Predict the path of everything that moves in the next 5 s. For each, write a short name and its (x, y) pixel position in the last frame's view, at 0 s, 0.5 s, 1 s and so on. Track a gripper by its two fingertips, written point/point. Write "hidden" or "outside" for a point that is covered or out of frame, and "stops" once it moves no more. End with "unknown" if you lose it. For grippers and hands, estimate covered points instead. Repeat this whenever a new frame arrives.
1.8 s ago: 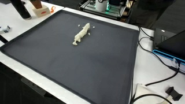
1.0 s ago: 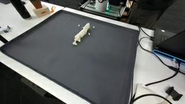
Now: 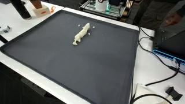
teal plastic scoop: hidden hidden hidden hidden (70, 0) (76, 6) (84, 9) (88, 12) (84, 16) (79, 20) (77, 21)
gripper: outside outside outside outside outside outside (77, 7)/outside (81, 12)/(83, 4) (77, 15)/(79, 8) (71, 18)/(74, 12) (70, 18)/(73, 13)

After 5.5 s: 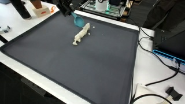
teal plastic scoop: (78, 20) (78, 18) (79, 15) (77, 12) (74, 11) (69, 12) (66, 13) (66, 13) (67, 13) hidden hidden
gripper: (71, 16)/(74, 12) (72, 13)/(76, 10) (72, 10)/(76, 8) (70, 5)/(75, 5) (68, 2)/(73, 4) (65, 3)/(68, 7) (62, 5)/(65, 10) (63, 6)/(65, 11) (64, 6)/(66, 12) (68, 5)/(70, 12) (71, 8)/(73, 15)

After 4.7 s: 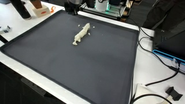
teal plastic scoop: hidden hidden (69, 17) (68, 18) (67, 20) (66, 22) (65, 22) (68, 21) (74, 17) (79, 13) (84, 10)
gripper: (70, 6)/(72, 13) (72, 10)/(74, 17) (71, 12)/(74, 19) (69, 12)/(72, 19) (68, 13)/(71, 20) (67, 17)/(71, 24) (65, 17)/(70, 24) (67, 12)/(72, 19) (72, 7)/(79, 12) (77, 3)/(83, 7) outside/(89, 2)

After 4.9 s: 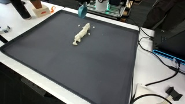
teal plastic scoop: (83, 11) (86, 8) (86, 8) (84, 10) (83, 13) (82, 19) (81, 27) (77, 30) (77, 33) stops
gripper: outside/(87, 3) outside outside (81, 1)/(89, 0) (75, 6)/(82, 2) (74, 15)/(78, 9) (74, 24)/(76, 19) (71, 26)/(73, 22) (70, 29)/(72, 26) stops

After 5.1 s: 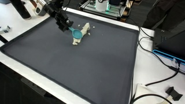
teal plastic scoop: (76, 33) (77, 34) (76, 34) (76, 34) (76, 34) (76, 33) (75, 29) (76, 20) (78, 12) (79, 8) (79, 7)
gripper: (69, 30)/(71, 27) (71, 31)/(73, 28) (70, 31)/(72, 28) (70, 31)/(71, 28) (70, 31)/(72, 28) (70, 31)/(71, 27) (69, 26)/(71, 22) (69, 16)/(71, 11) (71, 6)/(74, 1) outside outside

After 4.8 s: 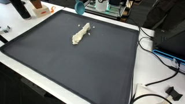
teal plastic scoop: (79, 7) (78, 7) (76, 7) (74, 8) (72, 11) (70, 13) (70, 14) (69, 15) (68, 17) (67, 19) (66, 22)
gripper: outside outside outside outside (68, 1)/(74, 5) (68, 5)/(72, 12) (70, 7)/(73, 15) (70, 10)/(73, 17) (70, 13)/(73, 20) (69, 15)/(72, 22) (68, 17)/(72, 24)

